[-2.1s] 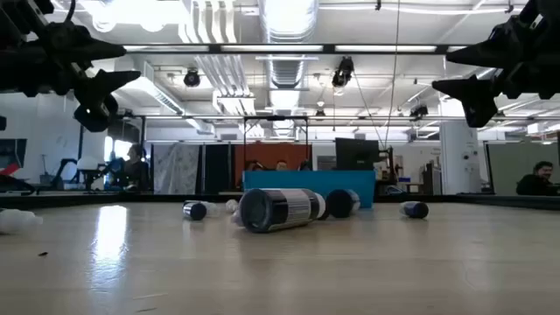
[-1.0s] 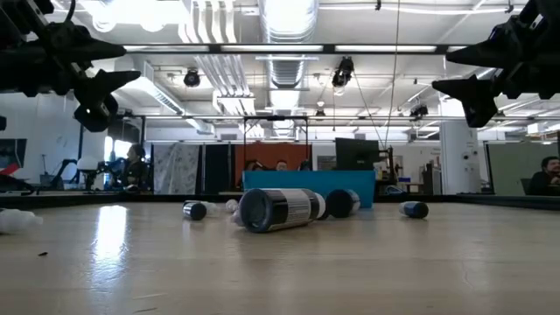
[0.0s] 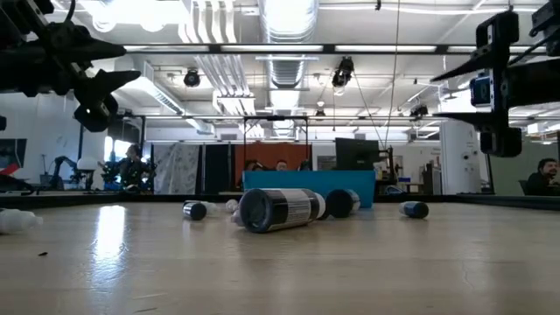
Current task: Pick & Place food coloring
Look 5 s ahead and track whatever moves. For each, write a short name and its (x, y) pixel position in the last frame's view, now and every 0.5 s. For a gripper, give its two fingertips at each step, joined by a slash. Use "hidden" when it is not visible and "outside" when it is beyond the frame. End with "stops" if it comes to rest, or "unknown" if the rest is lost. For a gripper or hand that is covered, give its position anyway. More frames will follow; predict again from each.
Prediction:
small blue food coloring bottle: (414, 209) (414, 209) (414, 209) (414, 209) (414, 209) (415, 209) (373, 161) (355, 140) (354, 137) (355, 136) (357, 159)
robot's right gripper: (430, 87)/(433, 116) (438, 184)/(460, 207) (407, 197)/(436, 209) (392, 191)/(421, 196) (386, 216)/(414, 215) (404, 217)/(417, 216) (368, 175)/(373, 176) (345, 128)/(349, 129) (343, 158)/(347, 159) (345, 135)/(348, 135) (349, 162)/(355, 163)

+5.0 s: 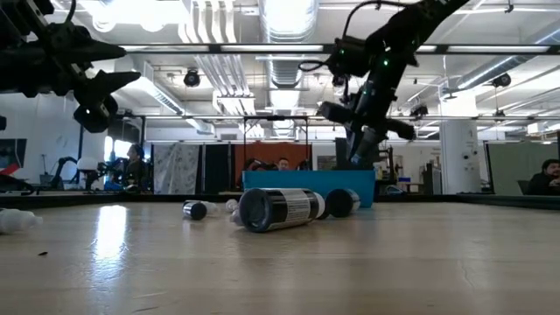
small bottle with translucent cap: (12, 220) (12, 220) (12, 220) (12, 220) (12, 220) (12, 220) (12, 220) (12, 220) (61, 202) (182, 160) (255, 134)
robot's left gripper: (137, 86)/(129, 68) (137, 86)/(130, 68) (149, 92)/(149, 74) (133, 115)/(137, 96) (76, 125)/(69, 109) (45, 161)/(28, 152) (32, 187)/(1, 182) (17, 239)/outside (51, 212)/(47, 212) (252, 111)/(254, 109) (278, 142)/(284, 138)
robot's right gripper: (349, 162)/(355, 163) (335, 139)/(355, 144) (355, 114)/(380, 123) (374, 147)/(405, 154) (366, 158)/(395, 166) (380, 166)/(406, 171) (389, 174)/(412, 177) (390, 176)/(409, 177) (367, 157)/(386, 161) (354, 83)/(371, 90) (357, 87)/(374, 94)

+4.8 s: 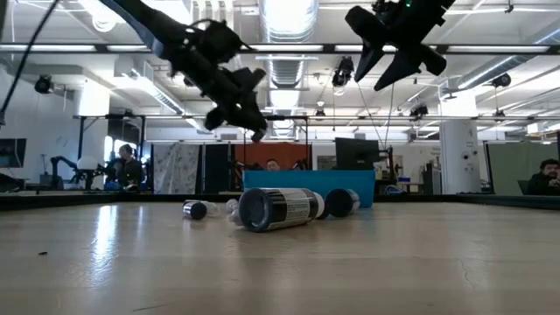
large purple food coloring bottle: (343, 203) (343, 203) (343, 203) (342, 203) (342, 203) (347, 195) (339, 152) (334, 143) (329, 161) (328, 166) (328, 166)
robot's left gripper: (268, 132)/(270, 130) (271, 133)/(277, 130) (218, 143)/(225, 138) (177, 150)/(184, 142) (158, 170)/(164, 164) (160, 170)/(164, 166) (160, 170)/(164, 166) (159, 170)/(164, 167) (159, 170)/(165, 167) (178, 165)/(176, 159) (196, 196)/(188, 196)
robot's right gripper: (357, 83)/(374, 90) (357, 91)/(375, 98) (358, 138)/(377, 145) (341, 188)/(364, 192) (335, 199)/(363, 204) (349, 207)/(369, 210) (327, 145)/(338, 149) (320, 123)/(329, 125) (312, 156)/(326, 159) (325, 125)/(347, 129) (375, 118)/(395, 118)

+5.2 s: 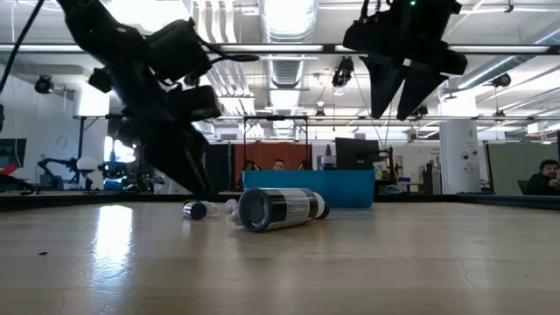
small black food coloring bottle: (194, 211) (150, 212) (163, 213) (171, 214) stops
small bottle with translucent cap: (202, 208) (196, 209) (208, 194) (265, 121) hidden hidden hidden hidden hidden hidden hidden
small dark bottle with white cap: (237, 207) (237, 207) (237, 207) (237, 207) (237, 207) (237, 207) (237, 207) (233, 206) (229, 206) (223, 206) (223, 206)
robot's left gripper: (213, 193)/(206, 193) (209, 220)/(199, 222) (207, 215)/(205, 215) (275, 127)/(275, 127) (273, 156)/(277, 157) (233, 142)/(237, 138) (198, 166)/(205, 158) (194, 170)/(203, 163) stops
robot's right gripper: (378, 117)/(399, 118) (393, 131)/(417, 131) (392, 132)/(414, 132) (383, 112)/(406, 116) (377, 114)/(401, 118) (355, 144)/(362, 144) (315, 174)/(314, 172) (304, 198)/(302, 193) (306, 206)/(303, 202) (300, 202)/(298, 200) (298, 202)/(294, 197)

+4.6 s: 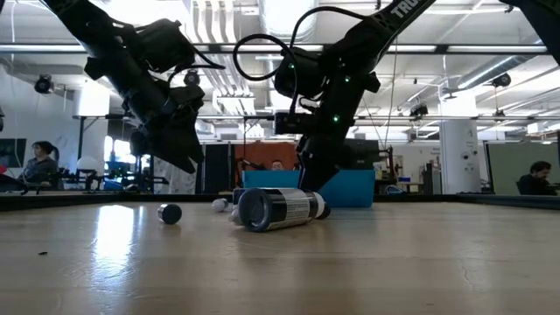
large blue food coloring bottle: (269, 199) (268, 199) (269, 199) (275, 198) (315, 183) (412, 167) (475, 169) hidden hidden hidden hidden
robot's right gripper: (300, 202)/(298, 199) (297, 202)/(294, 197) (292, 201)/(292, 200) (284, 202)/(285, 201) (316, 185)/(316, 185) (427, 132)/(430, 137) outside outside outside outside outside

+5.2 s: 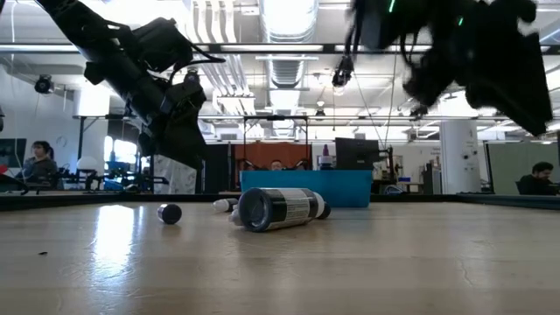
large blue food coloring bottle: hidden hidden hidden hidden (558, 173) (436, 132) (361, 140) (339, 160) (341, 167) stops
robot's right gripper: (550, 120)/(544, 131) outside outside outside outside (424, 97)/(430, 98) (361, 117)/(367, 118) (337, 155)/(342, 155) (335, 158)/(344, 159) (333, 113)/(343, 113) (375, 117)/(387, 116)

